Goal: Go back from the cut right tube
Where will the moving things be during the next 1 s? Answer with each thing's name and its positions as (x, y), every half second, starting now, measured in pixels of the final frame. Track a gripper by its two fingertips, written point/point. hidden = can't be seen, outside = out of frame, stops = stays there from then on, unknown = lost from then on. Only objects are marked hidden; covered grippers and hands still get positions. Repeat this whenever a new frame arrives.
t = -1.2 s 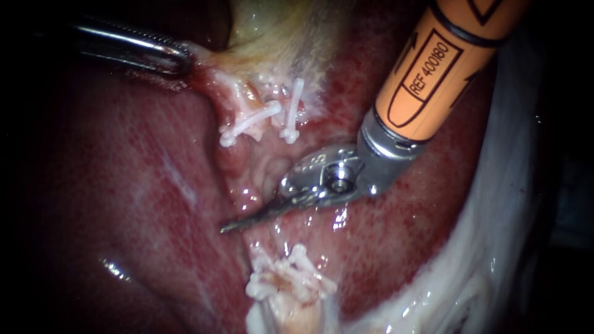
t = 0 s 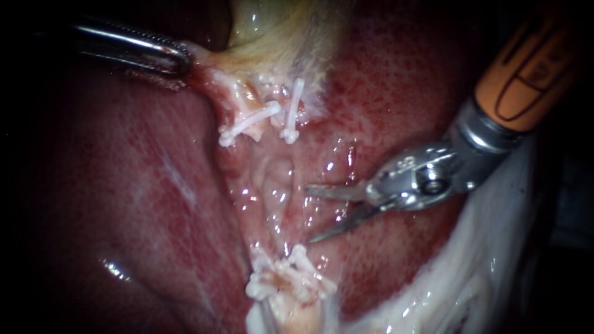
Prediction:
gallbladder with clipped tubes: (267, 63) (272, 66) (278, 69)
left gripper: (197, 58)/(186, 87) (205, 65)/(194, 91) (214, 72)/(204, 96)
right gripper: (305, 189)/(308, 241) (355, 176)/(357, 231) (388, 164)/(387, 221)

